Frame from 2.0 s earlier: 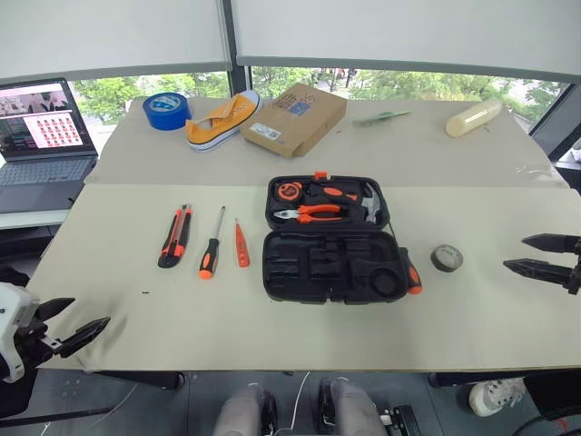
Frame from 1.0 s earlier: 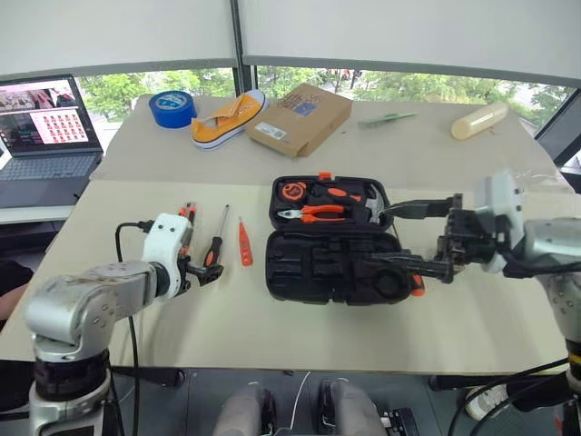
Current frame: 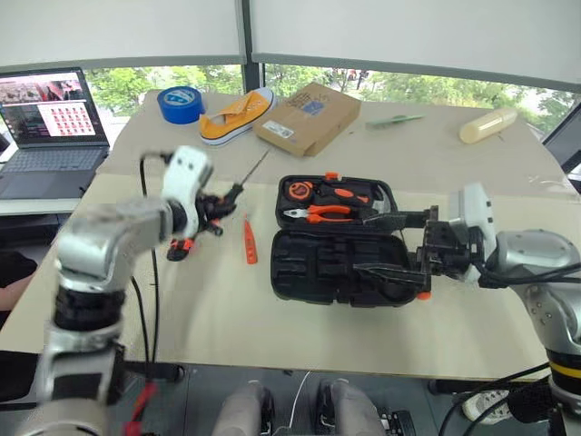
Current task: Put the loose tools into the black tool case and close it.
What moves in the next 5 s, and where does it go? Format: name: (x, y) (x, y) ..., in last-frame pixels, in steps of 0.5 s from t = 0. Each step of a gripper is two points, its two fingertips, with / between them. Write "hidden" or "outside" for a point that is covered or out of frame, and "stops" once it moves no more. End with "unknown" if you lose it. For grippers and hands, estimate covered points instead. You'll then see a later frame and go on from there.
small black and orange screwdriver: (238, 188) (329, 240) (327, 238) (325, 239) (325, 239) (324, 239) (325, 240) (320, 239) stops
large black and orange screwdriver: (413, 266) (417, 268) (416, 267) (417, 267) (417, 266) (415, 265) (414, 264) (410, 263) (427, 258) (434, 262) (432, 257)
left gripper: (222, 199)/(235, 207) (300, 237)/(303, 248) (307, 235)/(310, 245) (319, 236)/(321, 242) (319, 224)/(320, 234) (311, 206)/(311, 222) (306, 206)/(308, 245) (314, 221)/(311, 265) (312, 221)/(310, 265) stops
right gripper: (363, 221)/(353, 266) (415, 227)/(394, 257) (422, 233)/(399, 263) (422, 231)/(398, 259) (433, 240)/(406, 265) (452, 257)/(419, 279) (462, 278)/(423, 292) (439, 272)/(409, 283) (442, 272)/(435, 275) (462, 269)/(439, 272) (446, 277)/(425, 280)

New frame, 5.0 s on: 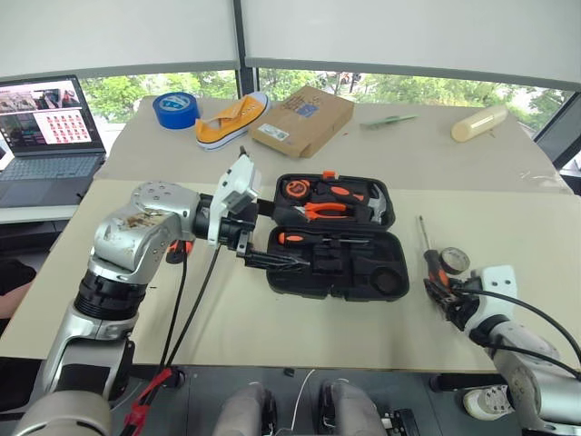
large black and orange screwdriver: (432, 257) (431, 200) (352, 245) (350, 243) (348, 249) (350, 249) (344, 250) (350, 251) stops
orange voltage tester pen: (247, 243) (247, 243) (248, 242) (248, 242) (246, 242) (247, 242) (242, 243) (249, 242) (251, 242) (254, 245) (285, 251)
left gripper: (308, 220)/(310, 264) (304, 224)/(303, 269) (291, 231)/(286, 275) (289, 231)/(286, 275) (290, 225)/(289, 268) (291, 223)/(290, 266) (279, 223)/(284, 263) (213, 221)/(237, 241) (234, 229)/(254, 236) (248, 239)/(260, 243) (278, 245)/(285, 253)
right gripper: (446, 277)/(425, 280) (458, 219)/(437, 229) (380, 237)/(379, 256) (375, 232)/(373, 252) (373, 226)/(372, 252) (348, 243)/(348, 249) (345, 246)/(345, 251) (368, 214)/(367, 227) (356, 211)/(346, 255) (353, 216)/(341, 259) (369, 234)/(355, 276)

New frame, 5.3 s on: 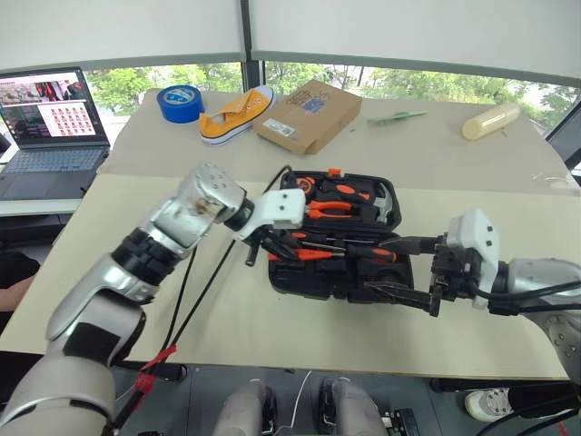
orange voltage tester pen: (304, 255) (311, 255) (314, 255) (316, 255) (316, 255) (315, 256) stops
left gripper: (296, 248)/(300, 260) (303, 242)/(306, 256) (304, 232)/(306, 249) (311, 232)/(313, 245) (321, 242)/(323, 248) (318, 247)/(319, 252) (319, 238)/(320, 244) (318, 244)/(319, 249) (317, 248)/(317, 253) (317, 242)/(318, 248) (314, 244)/(314, 250)
right gripper: (378, 244)/(364, 285) (379, 242)/(364, 280) (382, 239)/(364, 276) (386, 238)/(367, 273) (391, 240)/(371, 274) (390, 242)/(370, 275) (387, 243)/(367, 276) (386, 245)/(367, 278) stops

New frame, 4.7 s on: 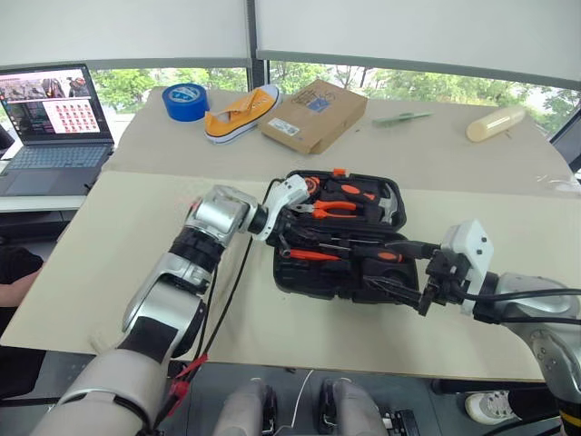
orange and black utility knife: (192, 228) (188, 230) (187, 230) (189, 230) (190, 229) (192, 229) (190, 230) (185, 233) (200, 204) (310, 275) (320, 276)
left gripper: (320, 238)/(320, 244) (310, 248)/(310, 253) (313, 246)/(314, 251) (299, 241)/(305, 248) (235, 237)/(253, 247) (172, 232)/(201, 245) (154, 229)/(185, 239) (177, 232)/(199, 235) (192, 203)/(209, 213) (290, 274)/(295, 290) (301, 272)/(305, 285)
right gripper: (383, 245)/(364, 279) (383, 247)/(364, 280) (381, 247)/(362, 280) (375, 243)/(357, 277) (363, 232)/(348, 269) (350, 221)/(339, 260) (345, 222)/(334, 262) (346, 230)/(334, 270) (375, 241)/(360, 276) (403, 261)/(388, 299) (402, 256)/(383, 292)

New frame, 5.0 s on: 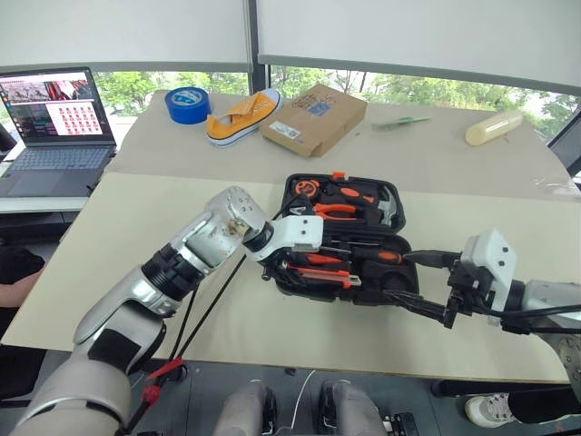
orange and black utility knife: (320, 276) (330, 281) (330, 282) (330, 282) (332, 282) (330, 282) stops
black electrical tape roll: (464, 266) (465, 266) (465, 266) (464, 266) (466, 267) (464, 266) (466, 267) (463, 266) (458, 264) (443, 261) (406, 266)
left gripper: (301, 272)/(305, 285) (315, 277)/(319, 289) (310, 253)/(310, 273) (299, 268)/(299, 276) (300, 274)/(300, 282) (332, 266)/(333, 272) (340, 277)/(341, 282) (308, 243)/(310, 273) (288, 222)/(293, 269) (286, 217)/(291, 265) (287, 225)/(291, 272)
right gripper: (402, 256)/(383, 292) (400, 255)/(381, 291) (396, 259)/(376, 294) (395, 257)/(376, 292) (396, 256)/(375, 292) (395, 255)/(374, 291) (395, 263)/(376, 298) (444, 259)/(421, 287) (463, 255)/(441, 274) (440, 260)/(430, 265) (401, 265)/(392, 277)

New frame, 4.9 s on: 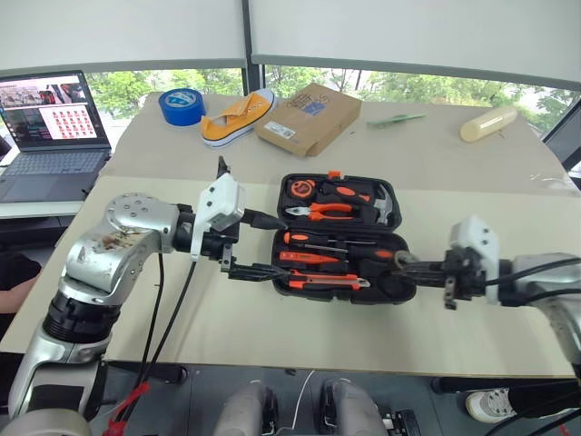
black tool case: (343, 239) (343, 238) (342, 238) (341, 238) (336, 250) (334, 269) (331, 273) (333, 276) (332, 275) (331, 251) (331, 222)
small black and orange screwdriver: (326, 240) (325, 240) (325, 240) (324, 240) (319, 252) (314, 272) (312, 275) (314, 278) (313, 277) (313, 260) (312, 238)
large black and orange screwdriver: (355, 252) (354, 252) (354, 252) (353, 252) (350, 264) (348, 283) (346, 286) (348, 290) (347, 290) (346, 271) (345, 247)
orange voltage tester pen: (311, 258) (311, 258) (310, 258) (309, 258) (305, 272) (301, 294) (300, 299) (301, 302) (301, 302) (301, 283) (302, 259)
orange and black utility knife: (328, 282) (327, 281) (327, 281) (326, 281) (323, 297) (322, 320) (319, 325) (321, 330) (321, 329) (320, 307) (320, 281)
black electrical tape roll: (408, 264) (400, 275) (393, 283) (392, 283) (391, 296) (396, 315) (392, 320) (394, 325) (393, 324) (390, 302) (387, 274)
left gripper: (288, 226)/(291, 273) (285, 222)/(290, 268) (276, 213)/(282, 255) (270, 238)/(271, 248) (264, 267)/(264, 272) (260, 294)/(260, 300) (227, 275)/(227, 281) (257, 232)/(255, 240) (263, 225)/(261, 239) (263, 207)/(262, 219) (263, 183)/(263, 192)
right gripper: (402, 265)/(393, 273) (398, 265)/(388, 290) (407, 247)/(398, 282) (407, 249)/(407, 260) (406, 263)/(407, 271) (410, 290)/(412, 297) (428, 267)/(429, 272) (389, 228)/(391, 234) (379, 222)/(382, 231) (381, 204)/(384, 214) (383, 180)/(385, 192)

